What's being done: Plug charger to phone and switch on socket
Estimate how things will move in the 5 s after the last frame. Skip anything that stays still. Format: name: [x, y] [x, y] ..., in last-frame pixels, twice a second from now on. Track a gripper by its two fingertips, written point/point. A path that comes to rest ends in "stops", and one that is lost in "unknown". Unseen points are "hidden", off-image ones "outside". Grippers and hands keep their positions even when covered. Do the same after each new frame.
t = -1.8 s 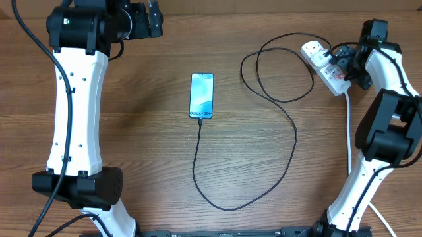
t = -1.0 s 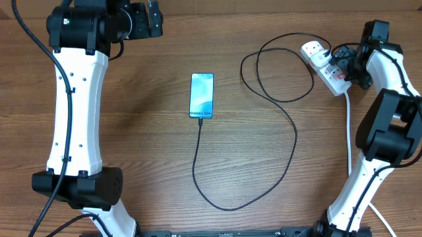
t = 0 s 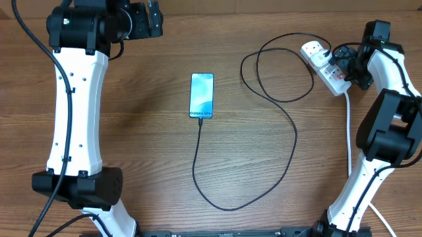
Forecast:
robot's right gripper: [333, 64]/[355, 81] [330, 66]/[353, 83] [347, 54]/[375, 74] [342, 63]/[377, 83] [325, 117]/[363, 135] [321, 117]/[359, 135] [324, 120]/[362, 138] [326, 134]/[362, 148] [318, 145]/[352, 150] [312, 141]/[345, 143] [307, 134]/[341, 133]

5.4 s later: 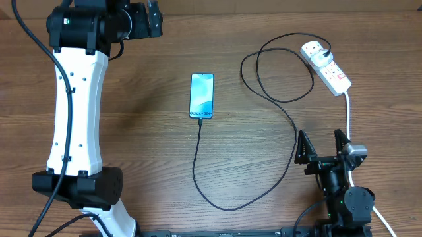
robot's left gripper: [124, 23]/[162, 19] [124, 23]/[162, 19] [124, 23]/[162, 19] [124, 23]/[162, 19] [124, 23]/[162, 19] [124, 23]/[162, 19] [124, 23]/[162, 19] [124, 23]/[162, 19] [124, 23]/[162, 19] [124, 35]/[162, 30] [120, 47]/[158, 42]

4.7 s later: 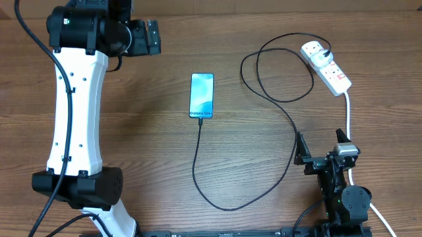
robot's left gripper: [122, 46]/[160, 42] [120, 46]/[158, 42] [126, 72]/[161, 68] [116, 86]/[153, 82] [113, 109]/[150, 105] [111, 116]/[148, 113] [111, 122]/[148, 121] [113, 128]/[149, 127] [109, 131]/[145, 129] [102, 141]/[137, 135] [99, 141]/[135, 136]

